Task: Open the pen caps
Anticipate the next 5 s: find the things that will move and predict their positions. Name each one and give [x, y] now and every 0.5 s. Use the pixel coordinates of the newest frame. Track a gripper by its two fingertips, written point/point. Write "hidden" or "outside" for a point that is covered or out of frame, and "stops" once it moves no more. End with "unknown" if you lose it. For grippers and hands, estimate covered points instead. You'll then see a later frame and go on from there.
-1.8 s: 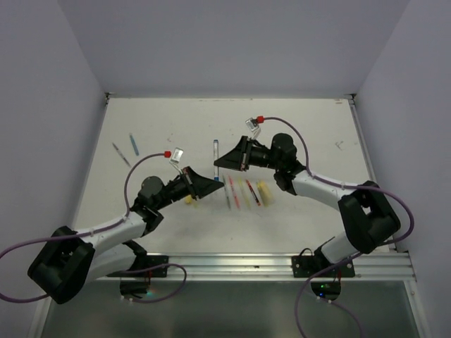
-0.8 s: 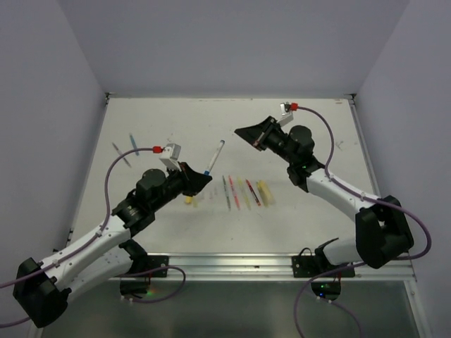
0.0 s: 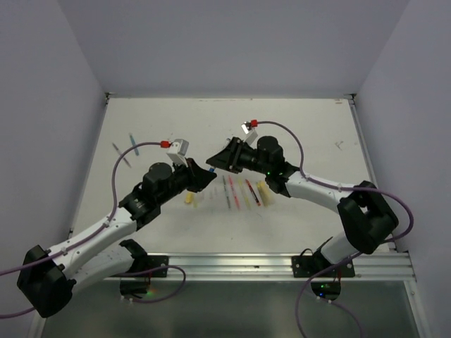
white marker: [220, 155] [217, 144] [230, 133] [252, 143] [276, 173] [279, 177] [277, 182] [276, 186] stops
dark blue marker cap: [211, 173] [211, 164] [204, 170] [199, 175] hidden hidden hidden hidden hidden [177, 203] [177, 203]
robot's left gripper: [214, 173]/[215, 173] [217, 167]/[219, 167] [223, 179]/[224, 180] [186, 190]/[189, 189] [175, 201]/[177, 200] [177, 201]/[180, 200] [176, 202]/[181, 200] [176, 202]/[183, 199] [176, 197]/[187, 193] [172, 193]/[186, 188] [147, 154]/[159, 147]
robot's right gripper: [207, 161]/[211, 163] [206, 149]/[207, 149] [232, 117]/[233, 118] [248, 150]/[251, 151] [274, 180]/[277, 180] [277, 183]/[280, 183] [275, 188]/[278, 187] [274, 193]/[276, 193] [274, 193]/[280, 192] [272, 189]/[281, 187] [253, 182]/[263, 179]

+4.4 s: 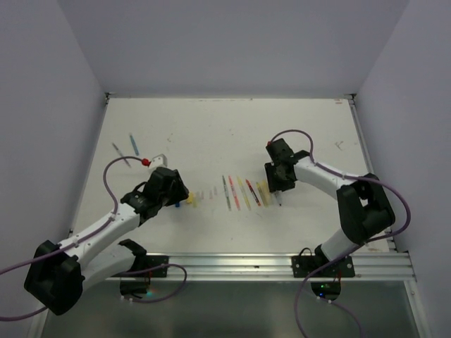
light blue pen: [134, 144] [134, 144] [134, 144] [134, 144] [139, 143] [158, 141] [189, 158] [191, 159] [191, 159] [191, 162] [193, 170]
translucent pale blue pen cap: [131, 136] hidden hidden hidden hidden [156, 130] [187, 144] [188, 144] [189, 145] [188, 147] [189, 155]
robot's left gripper: [174, 195]/[187, 190] [153, 160]/[166, 153] [130, 147]/[142, 141] [130, 145]/[139, 141] [138, 144]/[138, 144] [154, 134]/[154, 134] [188, 160]/[188, 160] [191, 160]/[191, 160] [192, 162]/[192, 162] [191, 163]/[192, 163] [190, 154]/[194, 152]
robot's right gripper: [272, 191]/[281, 189] [256, 181]/[265, 178] [246, 187]/[254, 183] [244, 187]/[253, 183] [245, 186]/[254, 183] [231, 183]/[239, 179] [206, 180]/[211, 178] [192, 181]/[196, 179] [189, 179]/[191, 178] [186, 177]/[187, 177] [192, 188]/[192, 188]

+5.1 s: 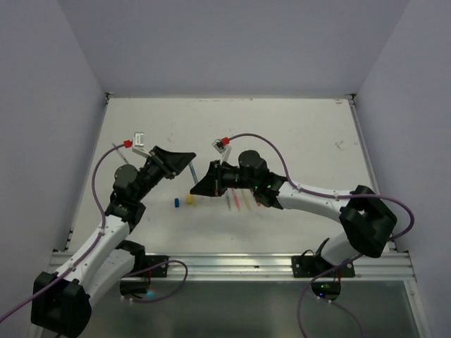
light blue pen: [193, 173] [195, 184] [215, 183] [254, 164] hidden hidden hidden [283, 182] hidden hidden [283, 182]
translucent pale blue pen cap: [190, 158] [183, 147] [175, 149] [169, 178] [171, 200] [173, 204] stops
robot's left gripper: [191, 155]/[194, 153] [192, 154]/[192, 154] [169, 133]/[170, 132] [169, 182]/[170, 182] [171, 198]/[172, 198] [172, 203]/[174, 202] [171, 202]/[176, 198] [167, 200]/[176, 193] [153, 175]/[165, 166] [124, 150]/[132, 144] [121, 161]/[128, 156]
robot's right gripper: [191, 191]/[192, 190] [194, 191]/[195, 191] [213, 210]/[215, 208] [265, 176]/[267, 176] [286, 184]/[288, 184] [284, 186]/[286, 186] [280, 189]/[285, 190] [279, 186]/[286, 187] [246, 187]/[253, 185] [235, 204]/[241, 200] [231, 212]/[237, 207]

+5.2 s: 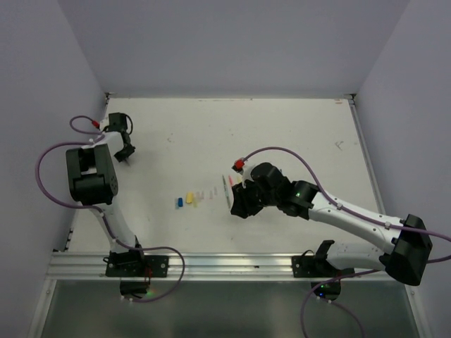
thin purple and white pen: [122, 155] [143, 155] [196, 158] [208, 158] [209, 161] [206, 165] [212, 169] [222, 175] [242, 194] stops
small clear pen cap: hidden hidden [207, 141] [205, 138] [204, 144] [194, 150] [202, 154] [214, 159] [228, 191] [228, 191] [225, 193]
robot's left gripper: [121, 159]/[126, 156] [130, 155]/[130, 155] [203, 159]/[203, 159] [209, 165]/[209, 165] [210, 166]/[210, 166] [211, 172]/[211, 172] [220, 174]/[220, 174] [222, 179]/[222, 179] [222, 181]/[222, 181] [216, 179]/[216, 179] [215, 178]/[215, 178]
robot's right gripper: [232, 211]/[237, 207] [234, 206]/[241, 201] [212, 199]/[217, 195] [206, 187]/[210, 185] [206, 183]/[209, 182] [221, 162]/[226, 161] [215, 166]/[220, 164] [209, 155]/[214, 153] [211, 160]/[215, 158] [239, 184]/[245, 182] [243, 190]/[249, 186]

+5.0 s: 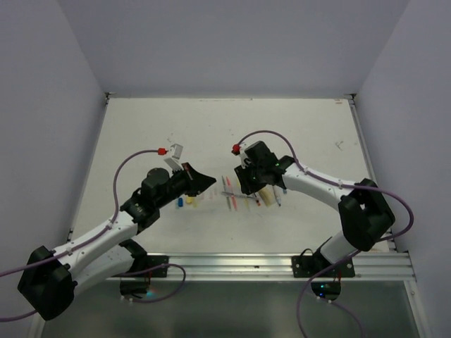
thin purple and white pen: [239, 195] [239, 195] [239, 195] [240, 195] [243, 198] [242, 192] [230, 173] [214, 168] [211, 169] stops
small clear pen cap: [225, 193] [225, 193] [225, 193] [227, 190] hidden hidden [224, 156] [212, 150] [210, 153] stops
robot's left gripper: [215, 179]/[215, 179] [216, 179]/[216, 179] [215, 179]/[215, 179] [211, 179]/[211, 179] [210, 179]/[210, 179] [210, 180]/[211, 180] [214, 187]/[218, 188] [222, 187]/[225, 189] [224, 187]/[224, 187] [222, 189]/[223, 189] [222, 190]/[222, 190]
robot's right gripper: [242, 191]/[248, 187] [238, 197]/[243, 193] [237, 194]/[241, 190] [237, 194]/[240, 191] [237, 197]/[239, 194] [239, 189]/[240, 188] [226, 168]/[227, 167] [209, 166]/[210, 166] [207, 168]/[212, 167] [204, 157]/[208, 157] [204, 158]/[205, 158]

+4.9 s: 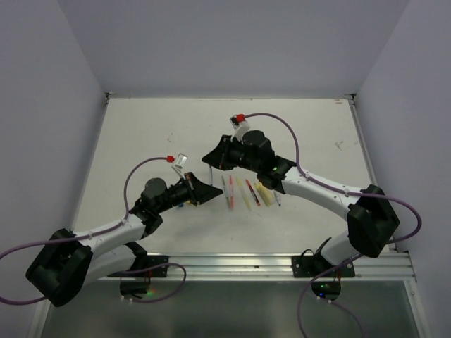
thin purple and white pen: [211, 170] [211, 170] [212, 170] [212, 169] [209, 166] [180, 144] [186, 151] [189, 154] [196, 160] [204, 165] [208, 166]
small clear pen cap: [210, 154] hidden hidden [217, 149] [231, 131] hidden [221, 192] stops
robot's left gripper: [222, 190]/[222, 190] [221, 191]/[222, 192] [221, 192]/[222, 192] [222, 188]/[222, 188] [218, 183]/[218, 183] [191, 158]/[192, 158] [197, 167]/[197, 167] [199, 170]/[200, 170] [203, 176]/[204, 176] [214, 185]/[215, 185] [216, 183]/[216, 183]
robot's right gripper: [204, 158]/[205, 158] [204, 157]/[207, 157] [206, 156]/[207, 156] [211, 147]/[211, 147] [227, 126]/[227, 126] [218, 179]/[219, 179] [221, 193]/[222, 193] [218, 193]/[222, 192] [221, 184]/[226, 183] [216, 168]/[222, 166] [207, 166]/[213, 165]

